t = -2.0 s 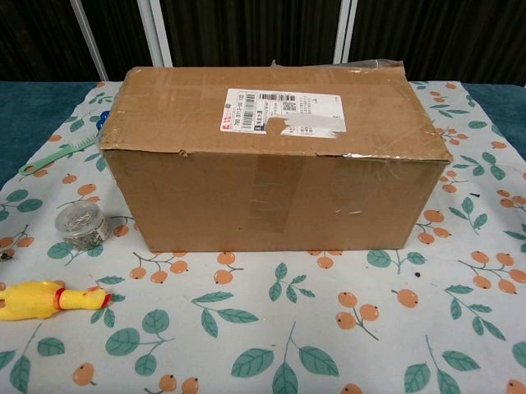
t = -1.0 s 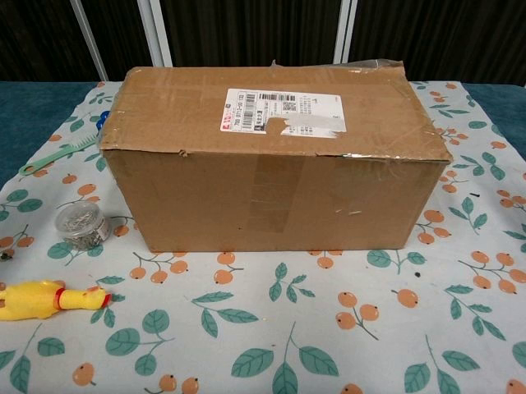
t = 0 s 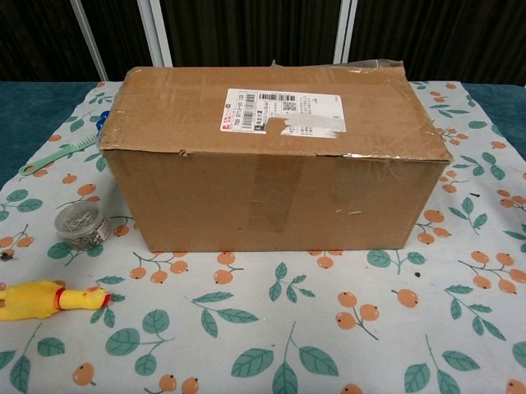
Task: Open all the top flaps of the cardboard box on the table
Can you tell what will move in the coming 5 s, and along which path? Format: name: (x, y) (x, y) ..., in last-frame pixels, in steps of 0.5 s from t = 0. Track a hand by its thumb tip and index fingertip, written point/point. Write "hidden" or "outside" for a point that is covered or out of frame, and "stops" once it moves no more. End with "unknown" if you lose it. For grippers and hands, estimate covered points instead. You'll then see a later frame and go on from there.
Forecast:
cardboard box: (275, 154) (275, 154) (275, 154) (275, 154) (275, 154) (275, 147) (275, 132) (277, 122) (277, 120) (274, 156) (272, 178)
left robot hand: outside (59, 34)/(100, 17) (71, 20)/(114, 7) (89, 12)/(134, 6) (97, 8)/(141, 3) (100, 1)/(141, 0) (102, 0)/(143, 0) outside outside (48, 41)/(66, 0) outside

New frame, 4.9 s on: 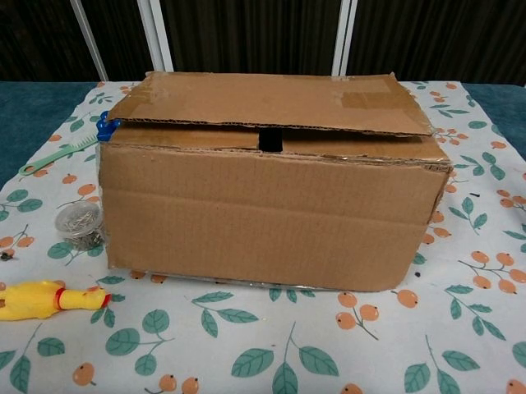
cardboard box: (272, 178) (272, 178) (272, 178) (272, 178) (272, 178) (272, 178) (271, 180) (271, 180) (265, 180) (263, 173) (262, 159)
right robot hand: outside outside outside (488, 134)/(465, 9) (446, 122)/(433, 5) (424, 113)/(419, 2) (411, 108)/(409, 3) (427, 108)/(422, 2) (414, 117)/(408, 13) (402, 89)/(403, 5) (385, 63)/(391, 0)

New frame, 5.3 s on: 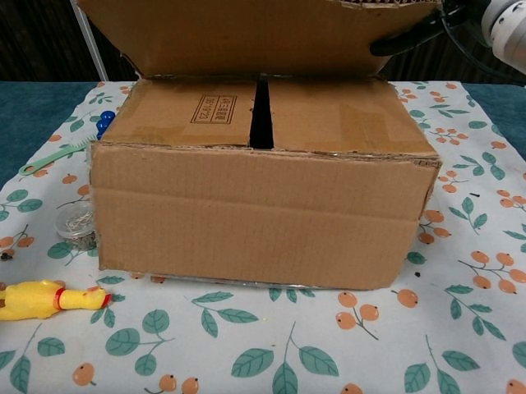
cardboard box: (262, 146) (259, 144) (258, 144) (258, 145) (258, 164) (258, 175) stops
right robot hand: (371, 49)/(378, 0) (354, 23)/(358, 0) (353, 15)/(352, 0) (357, 33)/(351, 0) (388, 35)/(383, 0) (455, 32)/(454, 0) (477, 44)/(464, 0) (398, 71)/(348, 17) (320, 76)/(258, 56) (287, 64)/(242, 84) (276, 70)/(239, 98)

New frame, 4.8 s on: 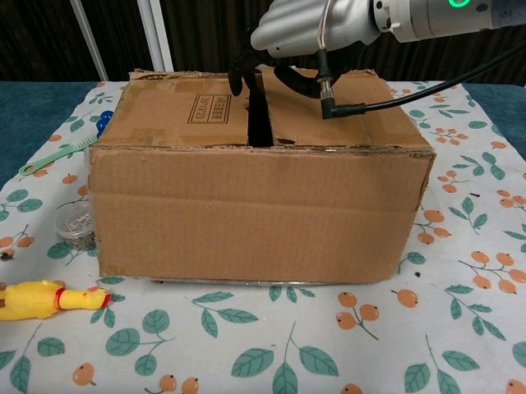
cardboard box: (258, 175) (259, 175) (260, 175) (260, 175) (262, 174) (270, 170) (271, 167) (271, 166) (276, 162) (281, 159) (291, 155)
right robot hand: (275, 70)/(236, 95) (279, 70)/(244, 103) (276, 67)/(251, 106) (275, 74)/(251, 110) (278, 81)/(255, 115) (291, 70)/(269, 98) (309, 38)/(291, 73) (342, 0)/(321, 21) (424, 0)/(403, 0) outside outside

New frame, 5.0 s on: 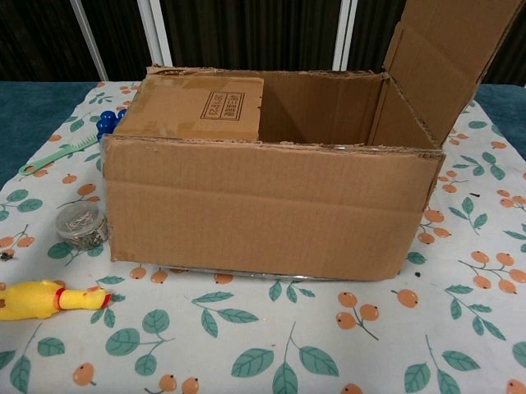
cardboard box: (291, 155) (286, 162) (274, 171) stops
left robot hand: outside outside outside outside (74, 2)/(115, 0) (113, 28)/(158, 6) (190, 60)/(232, 48) (239, 62)/(271, 74) (264, 81)/(285, 107) (272, 98)/(277, 131) (270, 92)/(265, 128)

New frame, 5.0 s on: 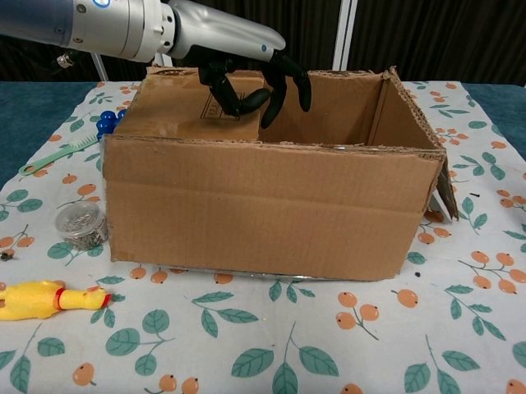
cardboard box: (274, 171) (263, 171) (259, 169) (250, 167) (243, 165) (238, 162) (230, 160) (226, 161) (233, 167) (241, 171) (241, 171)
left robot hand: (270, 91)/(264, 127) (261, 86)/(250, 122) (253, 58)/(241, 97) (225, 20)/(211, 64) (172, 0)/(167, 31) (136, 0)/(141, 14) outside outside outside outside outside

